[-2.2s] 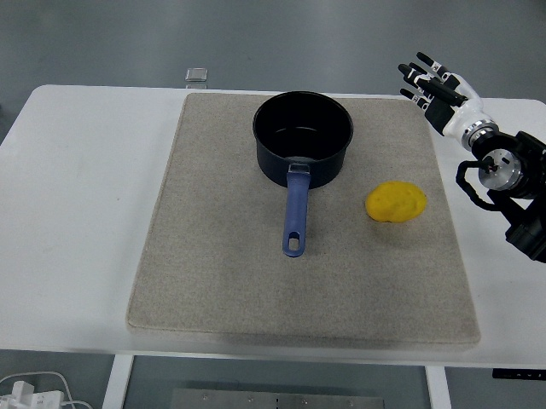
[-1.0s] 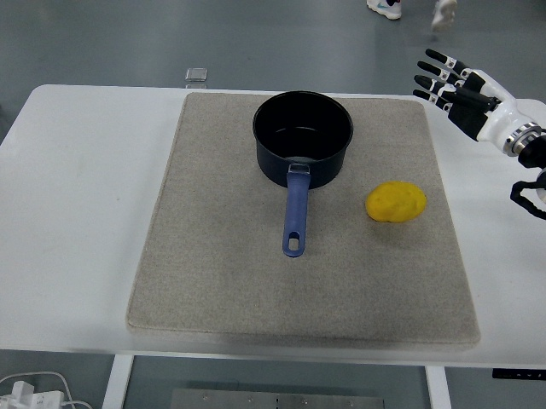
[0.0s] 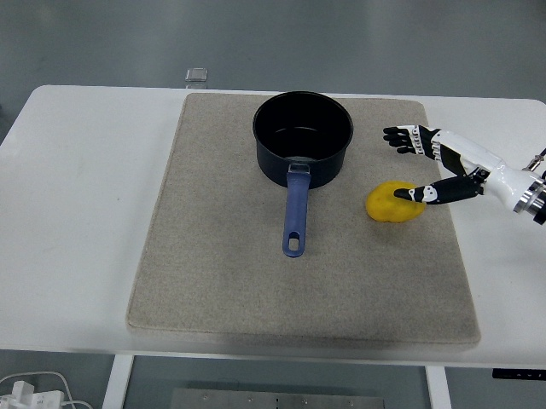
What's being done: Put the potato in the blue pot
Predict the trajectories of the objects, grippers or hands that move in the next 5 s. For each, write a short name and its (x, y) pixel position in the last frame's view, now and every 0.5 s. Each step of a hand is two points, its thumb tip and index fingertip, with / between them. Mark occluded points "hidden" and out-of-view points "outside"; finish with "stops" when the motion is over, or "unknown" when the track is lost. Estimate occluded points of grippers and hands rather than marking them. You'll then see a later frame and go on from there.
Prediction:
yellow potato: (396, 202) (396, 202) (396, 202) (396, 202) (396, 202) (396, 202) (397, 195) (399, 187) (417, 122) (433, 61) (395, 28)
five-fingered robot hand: (394, 193)/(384, 130) (385, 216)/(368, 153) (388, 220)/(371, 161) (391, 225)/(374, 167) (390, 226)/(373, 171) (387, 226)/(371, 182) (387, 218)/(373, 179) (387, 207)/(374, 170) (403, 145)/(390, 104) (418, 86)/(404, 41) (379, 54)/(364, 7)

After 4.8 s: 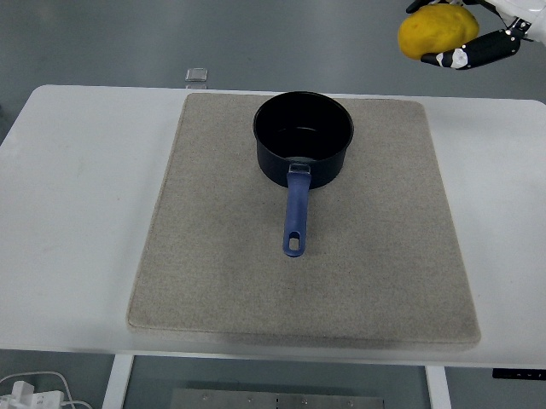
yellow potato: (438, 32) (327, 23) (266, 58) (270, 92) (280, 112) (294, 119) (296, 120) (297, 124) (298, 132) stops
five-fingered robot hand: (421, 59)/(407, 10) (311, 48)/(296, 2) (253, 80)/(236, 37) (257, 112)/(243, 73) (267, 132)/(254, 94) (281, 138)/(275, 96) (283, 139)/(279, 96) (283, 139)/(278, 92) (284, 138)/(275, 81) (313, 91)/(318, 28) (373, 27)/(394, 0)

